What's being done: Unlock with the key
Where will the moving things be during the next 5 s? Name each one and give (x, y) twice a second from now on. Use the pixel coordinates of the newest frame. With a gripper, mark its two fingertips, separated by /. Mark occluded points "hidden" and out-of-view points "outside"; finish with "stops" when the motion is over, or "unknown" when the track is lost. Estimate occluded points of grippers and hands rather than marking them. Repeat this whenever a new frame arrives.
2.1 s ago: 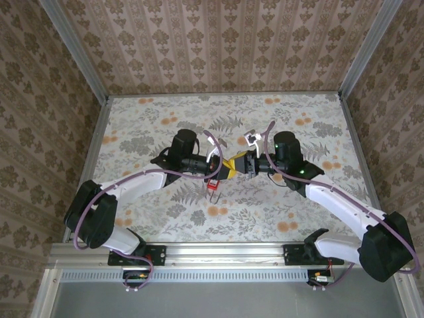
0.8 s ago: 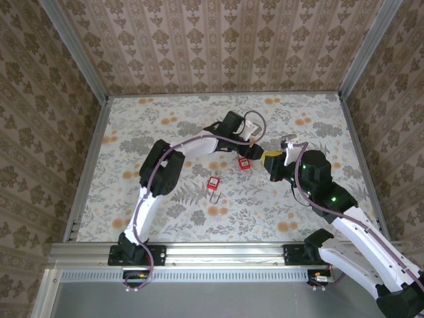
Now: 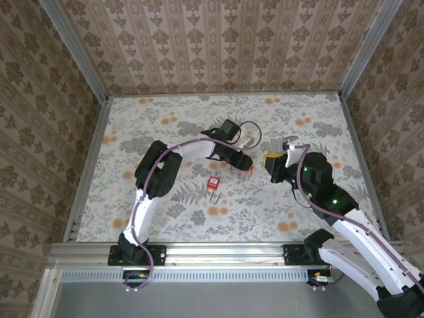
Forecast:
red padlock with key: (246, 168) (245, 169) (244, 171) (243, 171) (239, 168) (235, 164) (230, 160) (239, 158) stops
robot's left gripper: (241, 163)/(250, 167) (241, 163)/(251, 171) (238, 164)/(248, 175) (242, 165)/(249, 172) (240, 167)/(245, 172) (226, 159)/(232, 164) (226, 156)/(232, 161) (236, 156)/(241, 163) stops
robot's right gripper: (265, 156)/(266, 156) (266, 156)/(268, 156) (270, 157)/(271, 156) (271, 156)/(272, 156) (273, 154)/(275, 154) (277, 151)/(278, 150) (270, 146)/(271, 146) (256, 146)/(257, 146) (249, 146)/(251, 146) stops

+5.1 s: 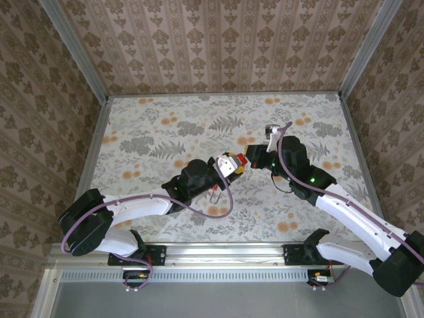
red padlock with key: (240, 160) (239, 159) (238, 159) (237, 160) (236, 162) (234, 163) (231, 164) (228, 164) hidden hidden hidden
robot's left gripper: (237, 158)/(242, 166) (236, 158)/(242, 166) (234, 157)/(240, 164) (234, 158)/(239, 166) (232, 160)/(238, 167) (231, 159)/(236, 166) (227, 163)/(233, 170) (225, 160)/(231, 167) (228, 159)/(233, 165) (232, 153)/(237, 160) (232, 153)/(238, 160)
robot's right gripper: (246, 147)/(248, 147) (246, 148)/(248, 148) (244, 147)/(245, 147) (244, 149)/(245, 149) (242, 151)/(244, 151) (239, 151)/(240, 151) (234, 156)/(235, 156) (230, 157)/(231, 157) (230, 155)/(234, 155) (229, 154)/(239, 154) (233, 156)/(239, 155)

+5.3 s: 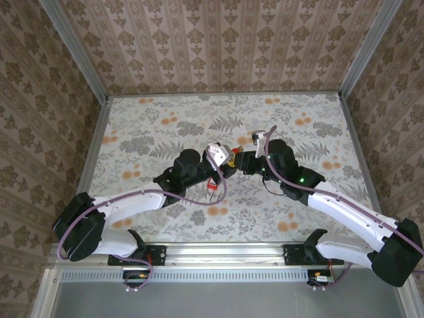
red padlock with key: (235, 154) (243, 158) (243, 157) (243, 157) (242, 157) (242, 157) (241, 158) (239, 157) stops
robot's left gripper: (232, 153)/(239, 162) (230, 150)/(242, 168) (239, 154)/(248, 170) (240, 156)/(246, 167) (240, 158)/(245, 166) (240, 159)/(245, 167) (238, 159)/(243, 167) (235, 154)/(241, 163) (235, 154)/(240, 163) (233, 155)/(238, 164) (232, 153)/(236, 161)
robot's right gripper: (234, 156)/(238, 155) (245, 156)/(248, 157) (244, 157)/(248, 157) (244, 157)/(247, 157) (242, 158)/(245, 158) (241, 157)/(247, 158) (253, 150)/(264, 151) (246, 151)/(256, 150) (245, 148)/(249, 147) (243, 149)/(244, 149) (243, 149)/(244, 150)

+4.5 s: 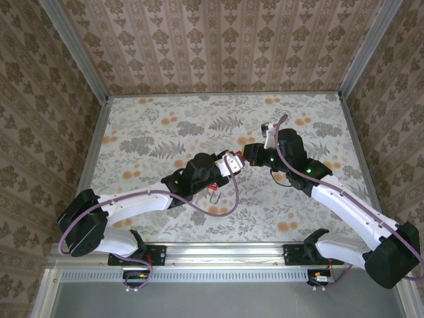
robot's left gripper: (233, 155)/(238, 164) (232, 153)/(236, 161) (232, 148)/(236, 155) (235, 149)/(239, 156) (235, 150)/(239, 158) (230, 149)/(235, 158) (229, 151)/(234, 159) (228, 152)/(234, 160) (230, 153)/(235, 161) stops
robot's right gripper: (242, 149)/(244, 149) (243, 149)/(244, 149) (244, 146)/(245, 147) (242, 144)/(249, 149) (263, 133)/(271, 139) (254, 145)/(260, 147) (241, 151)/(249, 151) (236, 151)/(244, 151) (238, 150)/(247, 149) (236, 156)/(245, 156) (233, 156)/(239, 156)

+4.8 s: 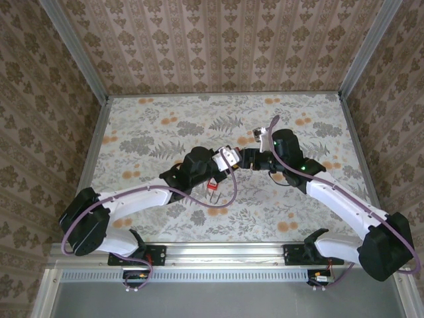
red padlock with key: (235, 155) (236, 156) (238, 163) (237, 176) (234, 182) (232, 183) (230, 184) stops
robot's left gripper: (232, 153)/(237, 161) (233, 154)/(238, 162) (229, 152)/(240, 171) (211, 155)/(225, 173) (210, 155)/(224, 172) (211, 156)/(225, 173) (213, 165)/(226, 182) (215, 165)/(227, 181) (213, 162)/(225, 178) (191, 143)/(212, 158) (163, 134)/(190, 143)
robot's right gripper: (233, 157)/(241, 157) (234, 156)/(238, 156) (237, 161)/(242, 161) (238, 172)/(243, 172) (234, 177)/(239, 177) (230, 175)/(235, 175) (230, 173)/(234, 174) (231, 174)/(235, 175) (232, 173)/(238, 175) (244, 160)/(255, 162) (266, 149)/(287, 148)

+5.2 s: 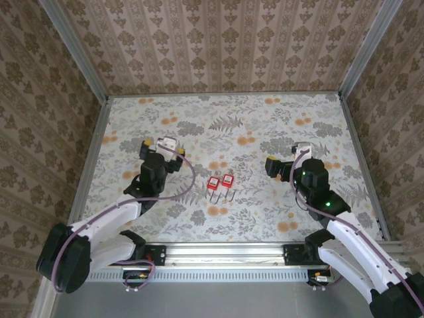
robot's left gripper: (152, 141)/(177, 148) (126, 149)/(150, 151) (129, 152)/(152, 153) (129, 151)/(152, 151) stops
robot's right gripper: (270, 157)/(294, 155) (284, 156)/(307, 154) (285, 149)/(309, 148) (287, 146)/(311, 145) (290, 145)/(314, 145) (280, 153)/(303, 152) (282, 145)/(304, 145) stops

